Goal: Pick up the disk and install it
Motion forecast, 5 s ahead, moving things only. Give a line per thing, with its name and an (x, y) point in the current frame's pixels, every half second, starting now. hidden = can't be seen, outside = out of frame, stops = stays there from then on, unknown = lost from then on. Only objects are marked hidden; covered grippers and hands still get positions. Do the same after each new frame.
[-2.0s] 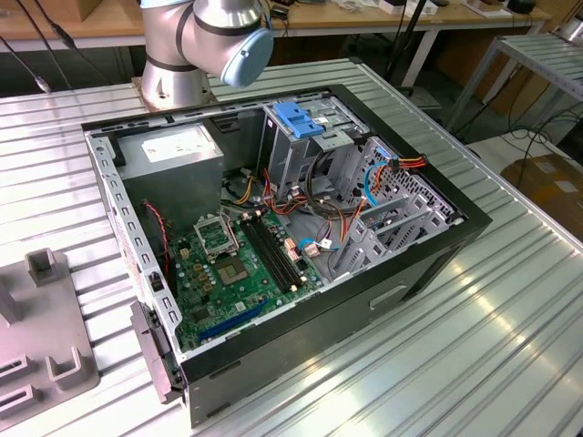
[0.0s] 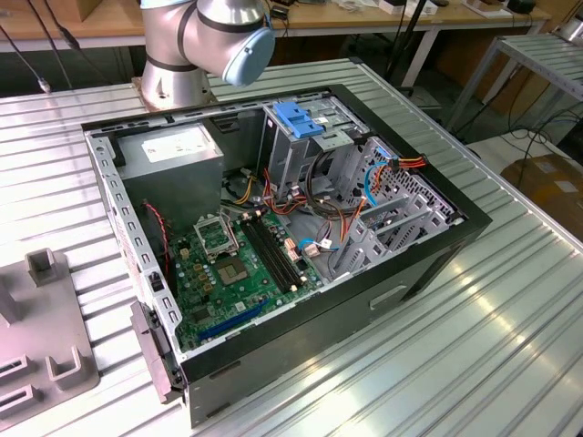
hard disk in blue caddy: hidden hidden hidden hidden (10, 147) (14, 134) (19, 121) (23, 108) (27, 98) (33, 96) (38, 95)

